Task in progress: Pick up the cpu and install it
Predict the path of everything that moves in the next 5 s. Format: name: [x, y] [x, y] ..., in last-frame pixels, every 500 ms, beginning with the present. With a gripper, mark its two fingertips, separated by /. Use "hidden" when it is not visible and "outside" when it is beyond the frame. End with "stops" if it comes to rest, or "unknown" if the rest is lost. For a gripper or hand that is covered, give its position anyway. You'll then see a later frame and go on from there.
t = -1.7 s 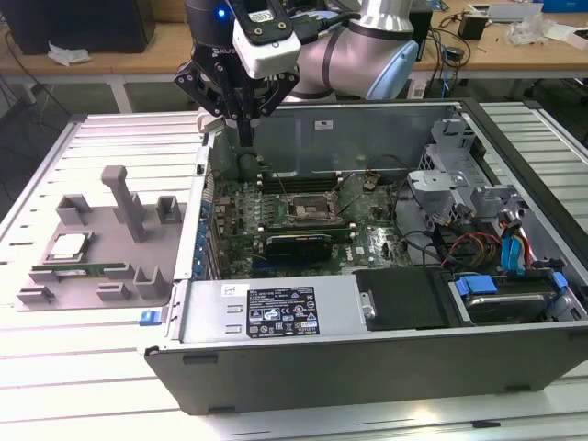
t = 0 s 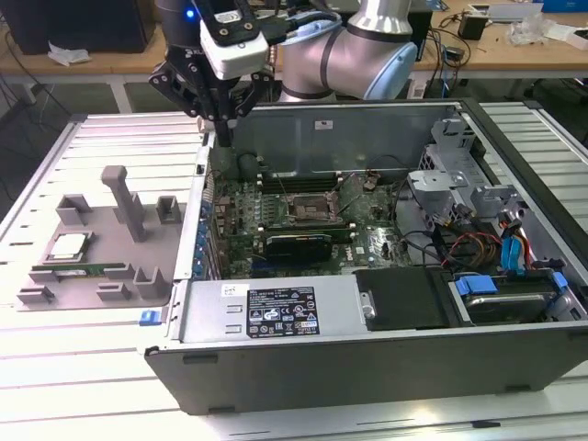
gripper: [229, 144]/[228, 144] [221, 144]/[220, 144] [208, 144]/[207, 144] [194, 144]/[193, 144] [183, 144]/[183, 144] [173, 145]/[172, 145] [162, 145]/[162, 145] [153, 145]/[153, 145] [146, 145]/[145, 145] [138, 145]/[138, 145] [121, 146]/[121, 146]

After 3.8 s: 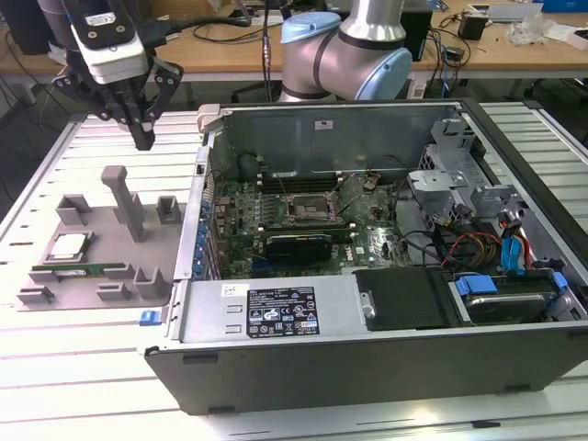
gripper: [149, 145]/[148, 145] [141, 145]/[141, 145] [128, 146]/[127, 146] [116, 148]/[115, 148] [108, 150]/[107, 150] [97, 153]/[97, 153] [89, 155]/[88, 155] [82, 156]/[81, 156] [73, 159]/[72, 159] [68, 166]/[68, 166] [66, 171]/[66, 171]

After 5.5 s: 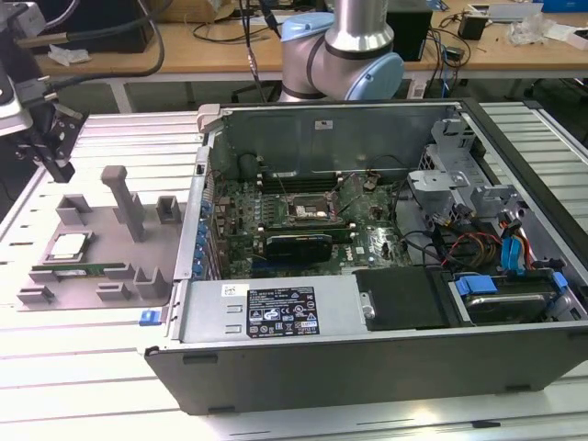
gripper: [66, 176]/[65, 176] [66, 179]/[66, 179] [68, 182]/[68, 182] [72, 187]/[71, 187] [71, 189]/[70, 189] [67, 188]/[67, 188] [67, 188]/[67, 188] [67, 189]/[67, 189] [67, 191]/[66, 191] [65, 194]/[64, 194] [62, 199]/[61, 199]

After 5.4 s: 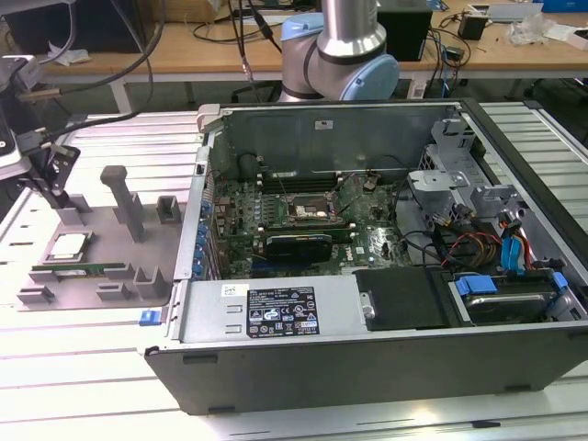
gripper: [60, 203]/[60, 203] [61, 210]/[60, 210] [62, 215]/[61, 215] [63, 221]/[63, 221] [63, 226]/[63, 226] [64, 233]/[63, 233] [63, 237]/[63, 237] [64, 240]/[64, 240] [65, 240]/[64, 240] [72, 240]/[57, 240] [78, 239]/[49, 239]

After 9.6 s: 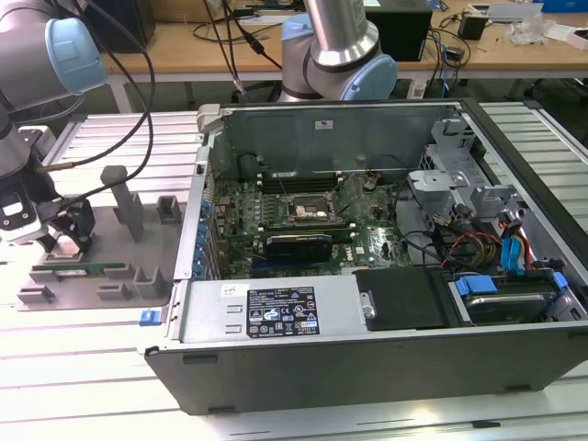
square silver CPU chip: [69, 245] [69, 245] [68, 245] [68, 245] [67, 243] [63, 239] [60, 235] [54, 228] [48, 220] [41, 209] [35, 200]
gripper: [83, 247]/[55, 247] [85, 246]/[52, 246] [84, 245]/[52, 245] [83, 245]/[53, 245] [82, 245]/[54, 245] [78, 239]/[50, 240] [75, 234]/[46, 234] [70, 226]/[40, 226] [66, 220]/[36, 220] [61, 213]/[30, 213] [52, 198]/[20, 198]

